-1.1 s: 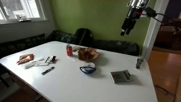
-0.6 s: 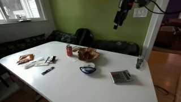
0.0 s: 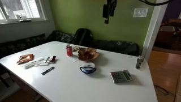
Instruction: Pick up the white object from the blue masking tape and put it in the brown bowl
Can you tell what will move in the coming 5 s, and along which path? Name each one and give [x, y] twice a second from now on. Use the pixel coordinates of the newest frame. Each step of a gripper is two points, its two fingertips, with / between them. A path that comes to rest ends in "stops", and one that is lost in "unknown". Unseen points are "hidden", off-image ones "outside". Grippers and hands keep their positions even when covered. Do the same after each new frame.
gripper: [111, 16]/[106, 23] [112, 16]/[107, 23] [103, 42]/[100, 49] [97, 60]/[95, 68] [99, 60]/[94, 66] [101, 61]/[94, 65] [97, 60]/[92, 62] [98, 62]/[92, 63] [95, 65]/[89, 65] [93, 66]/[89, 65] [89, 63]/[88, 63]

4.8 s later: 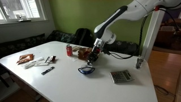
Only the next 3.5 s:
white plastic disc: [87, 67] [84, 64] [82, 60] [86, 51] [94, 47] [95, 48] [94, 50] [94, 52]
gripper: [91, 65]/[89, 65] [87, 61]/[86, 61] [83, 58]/[82, 57] [87, 48]/[87, 48] [98, 45]/[98, 44] [100, 46]/[99, 45] [97, 49]/[96, 48] [99, 50]/[97, 49]

